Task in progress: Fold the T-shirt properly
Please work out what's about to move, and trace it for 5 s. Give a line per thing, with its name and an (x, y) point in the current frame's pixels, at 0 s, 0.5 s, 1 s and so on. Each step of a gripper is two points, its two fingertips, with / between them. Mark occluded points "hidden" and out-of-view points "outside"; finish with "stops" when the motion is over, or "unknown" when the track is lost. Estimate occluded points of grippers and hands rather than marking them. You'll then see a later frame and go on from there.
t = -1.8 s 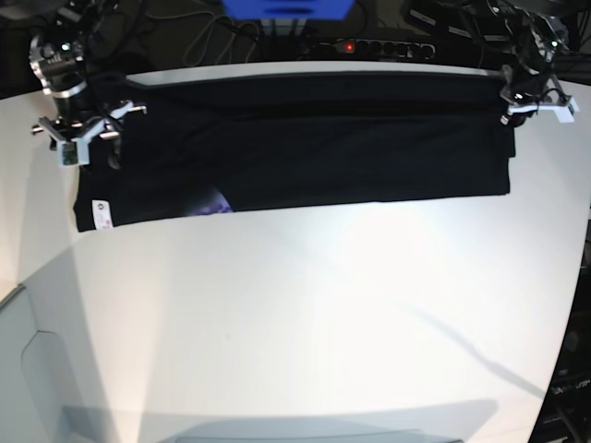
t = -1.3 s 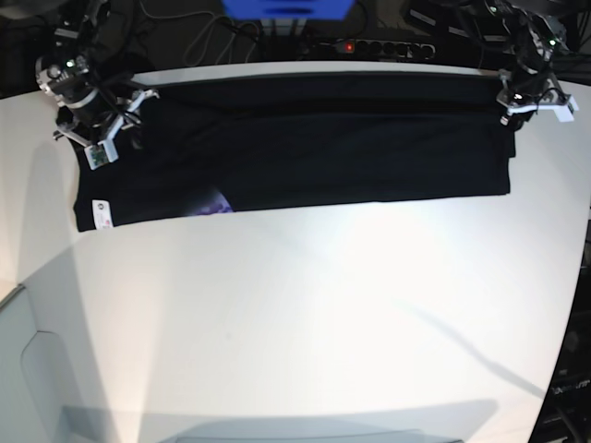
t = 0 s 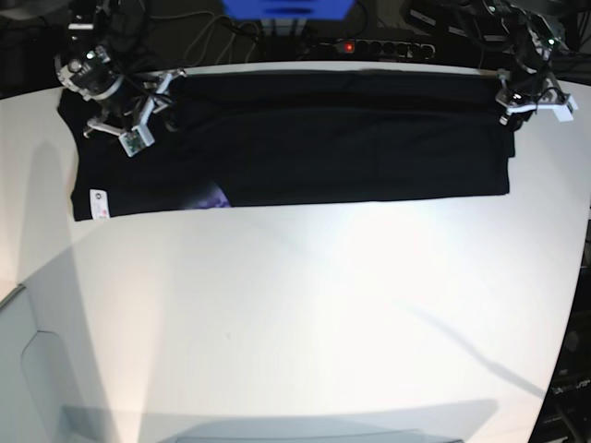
robot's left gripper: (522, 116)/(514, 127) (522, 116)/(514, 127) (522, 116)/(514, 127) (522, 116)/(514, 127) (522, 116)/(514, 127) (521, 115)/(514, 126) (521, 115)/(514, 126) (521, 116)/(513, 127) (520, 118)/(513, 129) (520, 116)/(513, 127) (521, 110)/(504, 134)
robot's right gripper: (178, 132)/(156, 144) (193, 144)/(172, 158) (193, 144)/(172, 157) (183, 154)/(181, 155) (229, 162)/(228, 163) (230, 164)/(223, 172) (191, 195)/(172, 209) (175, 140)/(158, 153) (155, 144)/(139, 155) (135, 164)/(117, 173) (152, 158)/(136, 167)

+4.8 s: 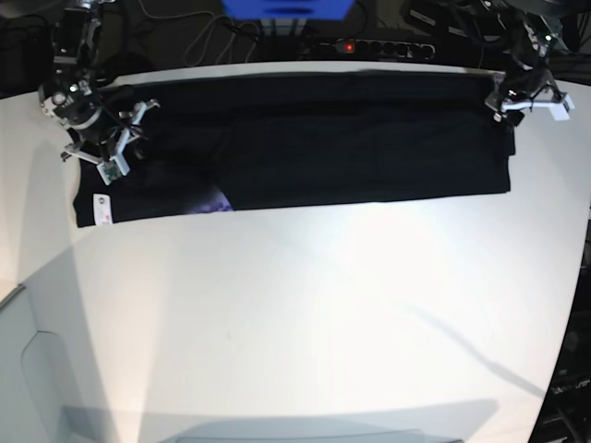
black T-shirt: (288, 144) (291, 144) (292, 144) (292, 145) (292, 146) (272, 147) (251, 148) (242, 148) stops
robot's left gripper: (523, 110)/(507, 131) (525, 115)/(507, 138) (522, 115)/(509, 134) (505, 127)/(502, 131) (515, 145)/(513, 147) (402, 163)/(400, 164) (278, 165)/(275, 164) (248, 156)/(245, 154) (257, 172)/(222, 148) (294, 173)/(278, 165) (462, 201)/(448, 204)
robot's right gripper: (148, 158)/(131, 167) (152, 158)/(136, 167) (152, 158)/(136, 168) (152, 158)/(136, 168) (153, 158)/(136, 167) (153, 158)/(136, 167) (152, 158)/(136, 168) (152, 161)/(135, 170) (152, 161)/(135, 170) (146, 184)/(128, 194) (94, 170)/(69, 175)

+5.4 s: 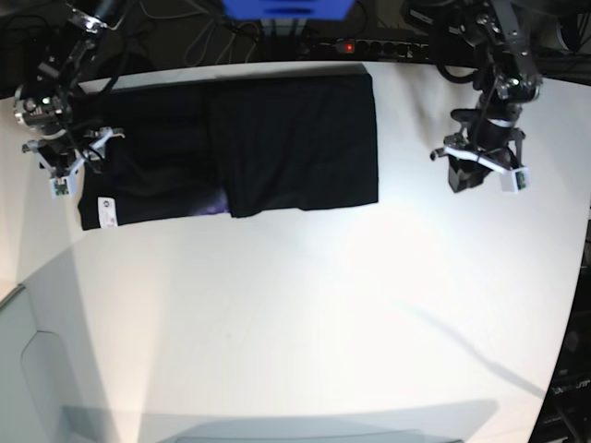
black T-shirt: (241, 148) (238, 150) (235, 150) (239, 150) (260, 149) (284, 146) (301, 143) (310, 142) stops
robot's left gripper: (474, 188)/(461, 192) (472, 177)/(460, 181) (461, 155)/(451, 160) (442, 156)/(431, 160) (406, 172)/(396, 176) (403, 178)/(392, 181) (404, 176)/(393, 180) (478, 157)/(463, 165) (494, 148)/(479, 157) stops
robot's right gripper: (104, 172)/(81, 174) (106, 172)/(84, 173) (96, 170)/(92, 170) (113, 190)/(109, 192) (204, 178)/(200, 180) (312, 143)/(309, 147) (360, 137)/(358, 142) (364, 146)/(362, 150) (382, 148)/(367, 176) (349, 125)/(334, 155) (325, 145)/(306, 171)

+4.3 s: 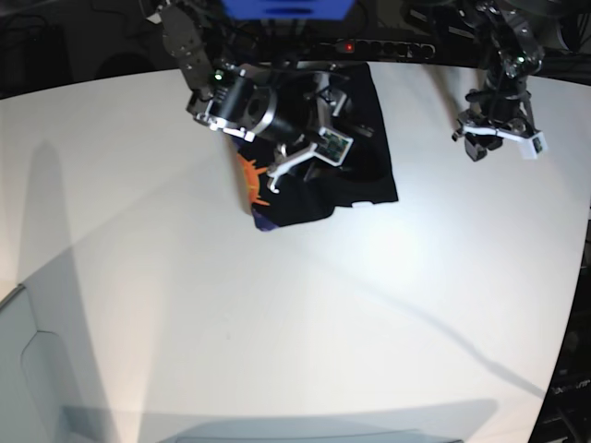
black T-shirt: (310, 143) (310, 143) (310, 143) (310, 143) (314, 145) (314, 145) (314, 145) (314, 145) (307, 150) (287, 169) (243, 173)
robot's left gripper: (494, 149)/(480, 158) (495, 151)/(480, 160) (494, 149)/(480, 158) (501, 147)/(487, 156) (523, 138)/(512, 150) (487, 132)/(474, 150) (412, 143)/(390, 156) (383, 142)/(360, 152) (370, 148)/(366, 149) (330, 198)/(326, 196) (252, 228)/(249, 223)
robot's right gripper: (367, 138)/(351, 169) (328, 152)/(308, 180) (325, 143)/(310, 165) (366, 105)/(365, 107) (370, 81)/(361, 109) (297, 150)/(278, 173) (279, 160)/(260, 182) (273, 161)/(254, 182) (210, 189)/(186, 204) (154, 193)/(128, 201) (107, 177)/(83, 179)

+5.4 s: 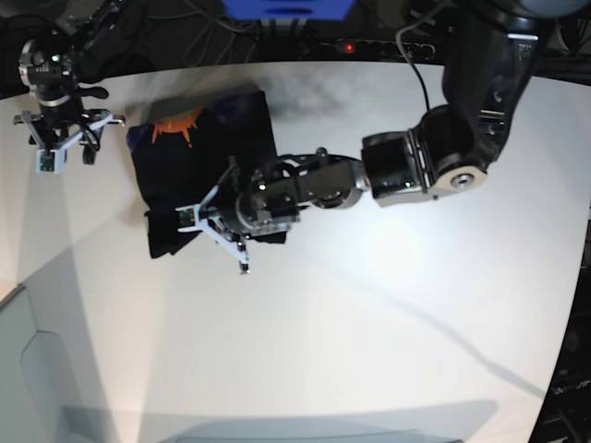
black T-shirt: (207, 175) (206, 164) (208, 162) (210, 160) (211, 159) stops
robot's left gripper: (223, 223)/(222, 217) (214, 236)/(213, 204) (244, 337)/(223, 298) (462, 287)/(423, 278) (496, 247)/(459, 243) (505, 233)/(468, 230) (516, 232)/(479, 231) (513, 220)/(476, 218) (527, 199)/(491, 199) (487, 114)/(487, 114) (485, 73)/(485, 73)
robot's right gripper: (93, 165)/(69, 164) (96, 165)/(72, 164) (127, 166)/(102, 168) (163, 161)/(161, 162) (164, 149)/(162, 150) (161, 173)/(159, 174) (170, 120)/(169, 121) (178, 113)/(176, 114) (166, 135)/(164, 136) (113, 125)/(111, 125) (136, 111)/(134, 111)

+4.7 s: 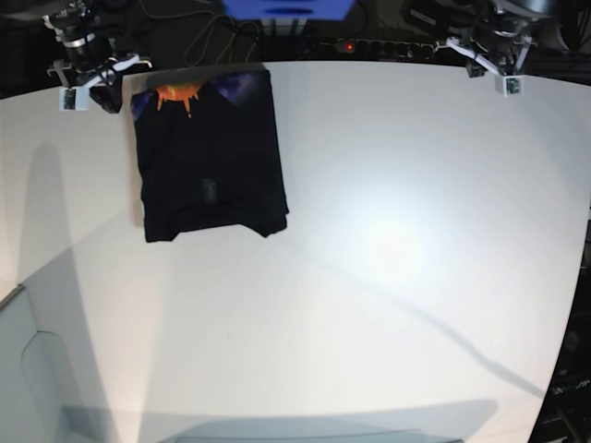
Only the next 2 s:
robot's left gripper: (476, 77)/(476, 77) (492, 76)/(492, 76) (490, 72)/(490, 72) (443, 1)/(443, 1) outside
robot's right gripper: (118, 115)/(117, 115) (139, 107)/(138, 108) (126, 99)/(125, 99) (110, 40)/(108, 40) (159, 11)/(157, 10)

